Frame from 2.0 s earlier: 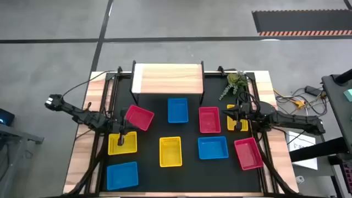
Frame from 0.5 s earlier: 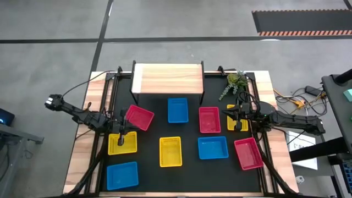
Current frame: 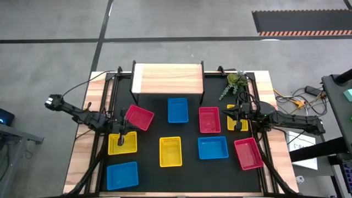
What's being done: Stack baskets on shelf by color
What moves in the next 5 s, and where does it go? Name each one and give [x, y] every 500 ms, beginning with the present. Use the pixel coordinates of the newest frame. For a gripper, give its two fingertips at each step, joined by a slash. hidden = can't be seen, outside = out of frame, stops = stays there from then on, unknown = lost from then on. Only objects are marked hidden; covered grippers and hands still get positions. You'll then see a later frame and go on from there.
left gripper: [140, 129]/[140, 130] [139, 127]/[139, 128] [136, 125]/[136, 126] [128, 128]/[127, 130] [122, 130]/[122, 131] [122, 119]/[122, 121] [125, 101]/[126, 102] [121, 98]/[122, 99] [118, 97]/[119, 98] stops
right gripper: [221, 111]/[221, 112] [221, 111]/[221, 112] [221, 111]/[221, 112] [222, 110]/[222, 111] [227, 106]/[227, 107] [221, 103]/[221, 105] [203, 103]/[203, 105] [197, 113]/[197, 115] [183, 116]/[183, 118] [179, 116]/[179, 120] [178, 117]/[179, 124]

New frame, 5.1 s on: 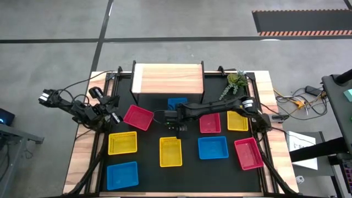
blue plastic basket: [178, 111] [178, 111] [177, 112] [176, 113] [175, 115] [167, 112] [184, 85] [186, 76] [189, 74] stops
right gripper: [178, 118]/[179, 125] [177, 119]/[178, 125] [177, 121]/[177, 125] [176, 123]/[177, 126] [176, 125]/[177, 127] [169, 123]/[170, 125] [183, 96]/[183, 97] [185, 86]/[186, 88] [188, 85]/[188, 86] [189, 85]/[190, 87] [189, 86]/[190, 89]

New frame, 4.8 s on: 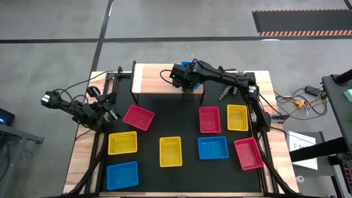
left gripper: [115, 92]/[117, 93] [115, 92]/[116, 93] [115, 91]/[116, 92] [115, 91]/[116, 92] [116, 92]/[117, 93] [122, 95]/[123, 96] [137, 100]/[138, 102] [150, 113]/[151, 114] [147, 124]/[152, 127] [145, 122]/[152, 127] [145, 121]/[152, 127]
right gripper: [189, 85]/[190, 87] [190, 87]/[190, 92] [190, 89]/[191, 96] [191, 115]/[192, 124] [194, 116]/[194, 126] [198, 114]/[198, 124] [203, 111]/[203, 119] [206, 112]/[206, 119] stops

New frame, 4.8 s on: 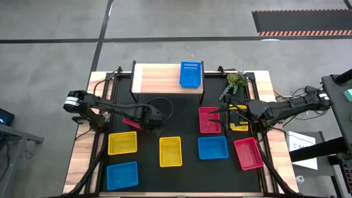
red plastic basket: [139, 118] [139, 118] [139, 118] [139, 117] [141, 117] [145, 121] [157, 119] [168, 103] [160, 83] [151, 74] [150, 75]
left gripper: [144, 121]/[151, 127] [145, 120]/[153, 126] [146, 120]/[153, 124] [148, 121]/[151, 123] [148, 122]/[149, 124] [148, 124]/[149, 126] [154, 125]/[156, 127] [162, 114]/[164, 115] [155, 94]/[157, 94] [148, 85]/[150, 86] [147, 85]/[149, 86]

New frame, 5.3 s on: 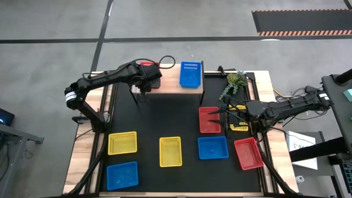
left gripper: [147, 85]/[149, 86] [146, 83]/[148, 88] [146, 80]/[149, 87] [145, 83]/[149, 90] [144, 86]/[148, 95] [154, 111]/[157, 121] [157, 123]/[157, 134] [153, 120]/[153, 129] [148, 114]/[149, 123] [144, 113]/[145, 122] [145, 114]/[145, 124]
right gripper: [207, 113]/[207, 120] [207, 113]/[207, 120] [207, 114]/[207, 121] [207, 114]/[207, 121] [207, 114]/[207, 121] [205, 115]/[205, 121] [200, 117]/[200, 124] [191, 124]/[191, 132] [178, 140]/[179, 149] [173, 153]/[175, 161] [171, 160]/[173, 168]

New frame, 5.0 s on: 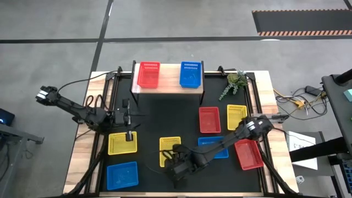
yellow plastic basket: [171, 152] [171, 152] [171, 152] [169, 150] [170, 140] [171, 128] [168, 103] [167, 82] [167, 73] stops
left gripper: [145, 114]/[145, 124] [141, 119]/[141, 129] [140, 118]/[141, 129] [140, 118]/[141, 129] [137, 111]/[140, 120] [134, 101]/[138, 109] [135, 99]/[139, 106] stops
right gripper: [171, 160]/[173, 168] [171, 162]/[173, 169] [172, 165]/[173, 167] [171, 163]/[172, 164] [172, 153]/[173, 155] [174, 142]/[175, 144] [170, 116]/[171, 118] [168, 94]/[169, 95] [168, 84]/[169, 86] stops

